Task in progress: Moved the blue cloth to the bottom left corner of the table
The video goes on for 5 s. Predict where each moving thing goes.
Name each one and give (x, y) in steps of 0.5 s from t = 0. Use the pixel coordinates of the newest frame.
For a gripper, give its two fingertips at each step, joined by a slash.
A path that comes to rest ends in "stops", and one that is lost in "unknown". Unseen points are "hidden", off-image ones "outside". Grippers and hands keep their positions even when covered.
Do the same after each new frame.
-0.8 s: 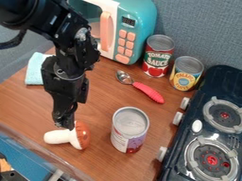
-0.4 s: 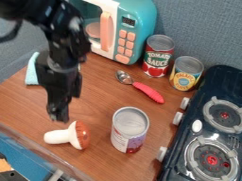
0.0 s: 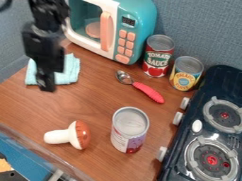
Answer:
light blue cloth: (53, 69) (53, 69) (53, 69) (53, 69) (61, 76) (70, 85) (74, 94) (70, 103) (66, 111) (55, 112) (54, 111)
toy mushroom: (69, 136) (69, 136) (69, 136) (69, 136) (69, 136) (69, 136) (68, 136) (67, 136) (65, 136) (64, 134) (64, 133)
black robot gripper: (47, 91)/(50, 89) (40, 75)/(42, 72) (36, 65)/(38, 63) (40, 73)/(41, 69) (48, 81)/(49, 78) (58, 91)/(58, 87) (61, 100)/(62, 96) (56, 110)/(56, 106) (50, 120)/(51, 116) (37, 119)/(38, 115) (33, 102)/(34, 98)

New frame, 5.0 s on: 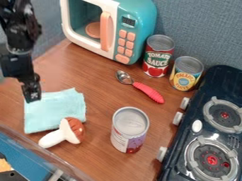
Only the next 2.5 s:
black robot gripper: (33, 102)/(34, 98) (32, 99)/(33, 95) (31, 96)/(32, 92) stops

